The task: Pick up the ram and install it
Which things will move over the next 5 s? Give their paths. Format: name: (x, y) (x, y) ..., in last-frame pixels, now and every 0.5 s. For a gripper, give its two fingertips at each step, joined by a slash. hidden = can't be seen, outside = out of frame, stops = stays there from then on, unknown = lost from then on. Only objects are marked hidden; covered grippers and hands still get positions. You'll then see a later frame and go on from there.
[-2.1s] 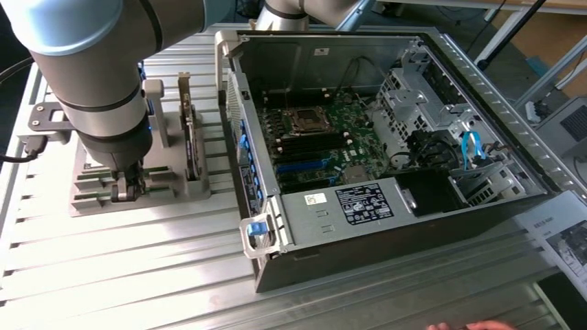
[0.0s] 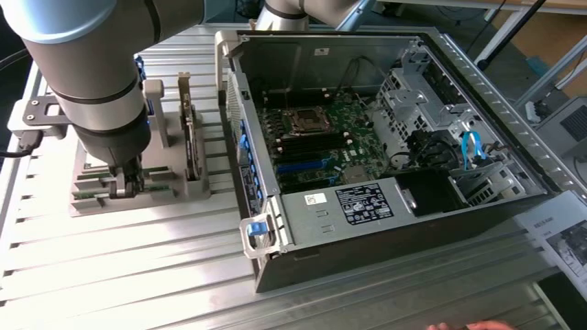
green RAM stick: (121, 192) (120, 190) (120, 189) (119, 188) (118, 186) (117, 184) (116, 181) (114, 179) (113, 176) (111, 174) (109, 171)
gripper: (112, 200)/(112, 201) (111, 199)/(111, 200) (110, 197)/(110, 198) (109, 195)/(109, 197) (109, 194)/(108, 195) (107, 192)/(107, 193) (106, 189)/(106, 191) (105, 187)/(105, 188) (103, 184)/(103, 185) (101, 181)/(101, 182) (100, 178)/(100, 179)

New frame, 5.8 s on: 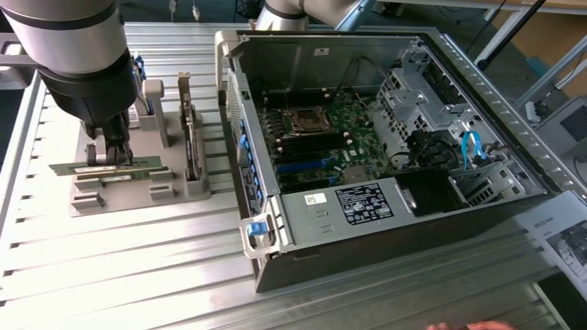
green RAM stick: (106, 166) (104, 162) (101, 158) (99, 154) (96, 149) (93, 145) (90, 140) (87, 135) (84, 129) (83, 127) (81, 124)
gripper: (97, 173)/(97, 174) (95, 169)/(95, 171) (93, 165)/(93, 167) (90, 161)/(90, 162) (88, 156)/(88, 157) (85, 151)/(85, 152) (82, 145)/(82, 147) (79, 140)/(79, 141) (76, 134)/(76, 136) (73, 129)/(73, 131) (71, 125)/(71, 127)

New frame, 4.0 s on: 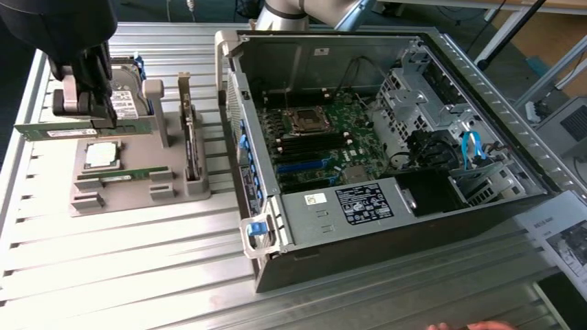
green RAM stick: (84, 129) (83, 127) (81, 124) (79, 121) (77, 119) (82, 118) (88, 118) (94, 117) (103, 116) (110, 116) (117, 115)
gripper: (76, 134)/(76, 136) (73, 129)/(73, 131) (71, 125)/(71, 127) (70, 123)/(70, 125) (70, 123)/(70, 125) (72, 123)/(72, 124) (78, 122)/(78, 124) (87, 122)/(87, 123) (96, 121)/(96, 122) (105, 120)/(104, 122) (112, 119)/(111, 121)

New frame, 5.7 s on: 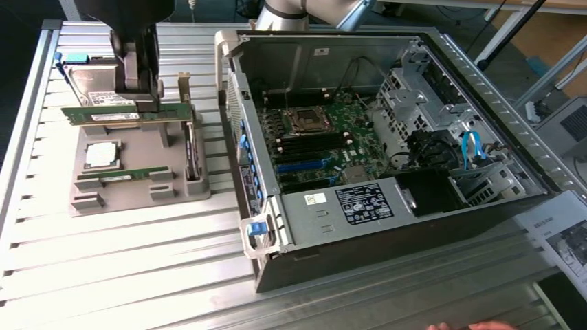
green RAM stick: (128, 114) (134, 114) (140, 113) (147, 113) (155, 112) (162, 111) (170, 111) (178, 110) (188, 109) (198, 109) (207, 108)
gripper: (122, 118)/(122, 120) (129, 118)/(128, 119) (135, 117)/(135, 119) (142, 117)/(142, 118) (150, 116)/(150, 118) (158, 116)/(158, 117) (168, 115)/(168, 116) (177, 114)/(177, 116) (186, 114)/(186, 115) (196, 113)/(196, 115) (204, 113)/(205, 114)

